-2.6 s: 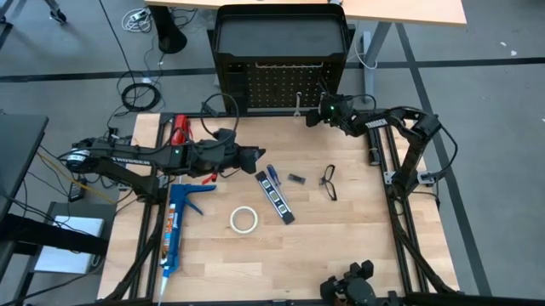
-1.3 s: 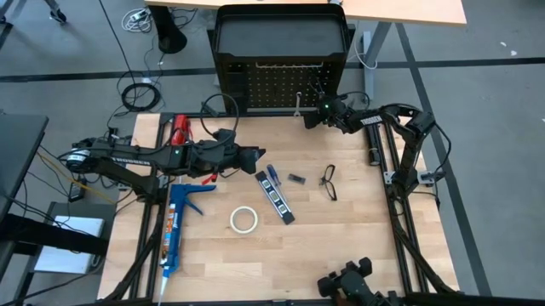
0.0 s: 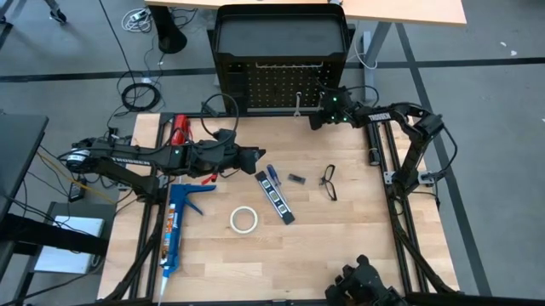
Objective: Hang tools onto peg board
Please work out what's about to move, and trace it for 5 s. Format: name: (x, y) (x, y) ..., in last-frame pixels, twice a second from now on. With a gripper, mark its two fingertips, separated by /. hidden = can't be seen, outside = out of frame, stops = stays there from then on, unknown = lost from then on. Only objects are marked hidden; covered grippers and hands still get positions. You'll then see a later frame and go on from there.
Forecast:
silver wrench: (321, 105) (320, 105) (319, 106) (322, 110) (327, 115) (323, 140) (312, 168) (304, 174) stops
red-handled pliers: (225, 157) (225, 157) (225, 157) (225, 157) (225, 157) (225, 156) (227, 156) (258, 160) (284, 144) stops
robot's left gripper: (259, 148)/(266, 151) (259, 148)/(266, 151) (259, 148)/(266, 150) (259, 148)/(265, 150) (258, 147)/(265, 149) (257, 144)/(264, 147) (258, 144)/(265, 148) (284, 147)/(292, 150) (295, 130)/(305, 135) (290, 121)/(300, 123) (299, 117)/(309, 121)
robot's right gripper: (313, 115)/(314, 114) (311, 116)/(312, 116) (310, 121)/(311, 120) (311, 123)/(312, 123) (319, 126)/(319, 125) (317, 152)/(317, 151) (313, 167)/(315, 164) (315, 165)/(316, 160) (327, 153)/(329, 148) stops

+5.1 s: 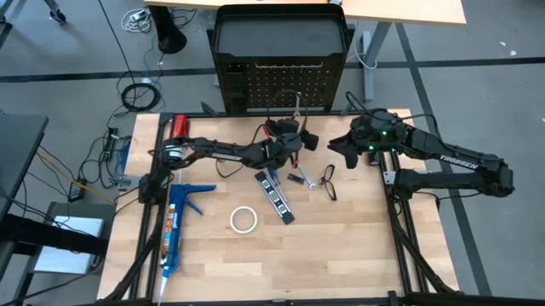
red-handled pliers: (288, 142) (269, 157) (236, 178) (216, 171) (196, 164) (179, 158) (172, 159) stops
robot's left gripper: (295, 117)/(306, 120) (268, 124)/(280, 128) (234, 137)/(246, 142) (211, 130)/(221, 136) (208, 127)/(217, 133) (200, 126)/(209, 131) (195, 127)/(204, 133) stops
robot's right gripper: (328, 147)/(330, 144) (302, 126)/(304, 121) (289, 134)/(291, 131) (269, 132)/(269, 131) (256, 120)/(257, 118) (258, 123)/(265, 115) (268, 122)/(279, 110) (274, 132)/(284, 123) (293, 115)/(307, 108) (290, 116)/(303, 109) (287, 118)/(299, 111)

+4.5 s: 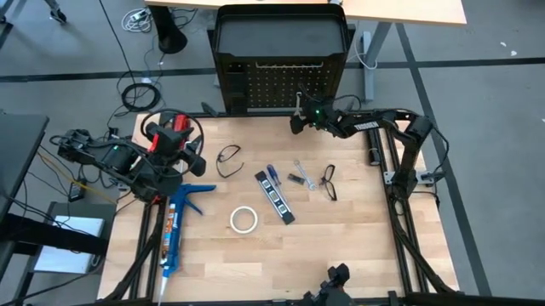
robot's right gripper: (290, 116)/(303, 109) (287, 118)/(299, 111) (289, 113)/(302, 107) (289, 115)/(301, 108) (290, 116)/(301, 110) (294, 113)/(298, 111) (292, 114)/(292, 114) (290, 121)/(293, 119) (293, 117)/(301, 112) (294, 114)/(302, 110) (289, 112)/(297, 109)

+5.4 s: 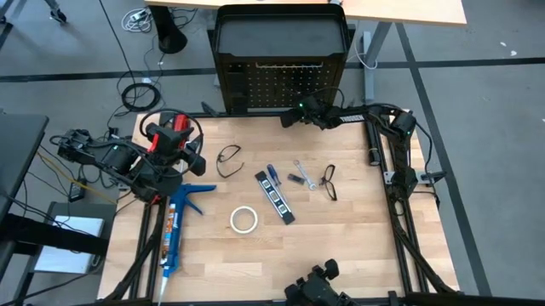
red-handled pliers: (169, 159) (169, 159) (169, 159) (169, 159) (169, 159) (169, 159) (169, 159) (169, 159) (169, 159) (171, 161) (181, 169)
robot's left gripper: (195, 128)/(204, 135) (195, 128)/(204, 134) (195, 128)/(204, 134) (196, 129)/(204, 135) (196, 130)/(205, 136) (196, 130)/(205, 136) (196, 129)/(205, 136) (196, 129)/(205, 135) (196, 129)/(205, 135) (197, 130)/(205, 137) (211, 147)/(219, 154)
robot's right gripper: (289, 112)/(295, 110) (289, 118)/(296, 115) (289, 122)/(300, 117) (292, 110)/(305, 107) (292, 111)/(302, 109) (295, 111)/(297, 111) stops

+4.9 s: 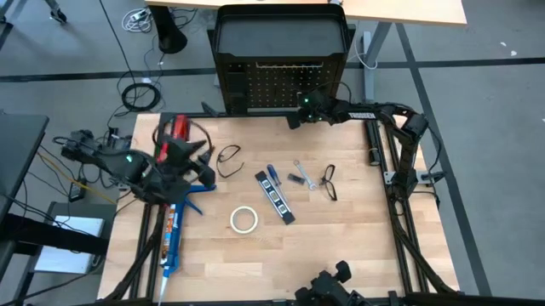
red-handled pliers: (180, 166) (187, 183) (192, 194) (192, 195) (199, 198) (207, 184) (214, 171) (217, 168) stops
robot's left gripper: (206, 139)/(214, 146) (219, 169)/(226, 175) (214, 171)/(221, 177) (216, 173)/(222, 179) (223, 181)/(229, 187) (238, 171)/(243, 177) (237, 154)/(241, 157) (244, 153)/(248, 155) stops
robot's right gripper: (297, 115)/(297, 115) (294, 116)/(299, 115) (295, 118)/(303, 116) (290, 123)/(298, 121) (284, 132)/(291, 128) (294, 145)/(301, 141) (302, 117)/(307, 110) (301, 111)/(306, 104) (291, 116)/(297, 109) stops

